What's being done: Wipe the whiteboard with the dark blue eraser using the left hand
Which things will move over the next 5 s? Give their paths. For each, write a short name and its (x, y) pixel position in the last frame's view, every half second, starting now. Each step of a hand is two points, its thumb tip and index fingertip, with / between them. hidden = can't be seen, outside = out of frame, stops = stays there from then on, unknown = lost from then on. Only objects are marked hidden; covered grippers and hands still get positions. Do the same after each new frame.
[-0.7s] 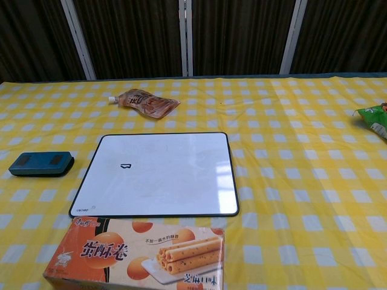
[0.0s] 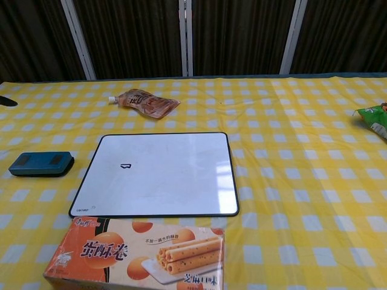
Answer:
dark blue eraser: (42, 164) (42, 164) (41, 166) (52, 154) (96, 140) (141, 153) (145, 157) (159, 163) (143, 157) (159, 163) (137, 150)
left robot hand: (0, 148)/(17, 104) (25, 166)/(46, 128) (42, 177)/(63, 148) (60, 165)/(73, 140) (104, 150)/(112, 124) (150, 163)/(156, 139) (154, 167)/(159, 143) (170, 173)/(174, 149) (154, 167)/(157, 143) (171, 174)/(176, 150) (148, 160)/(154, 138)

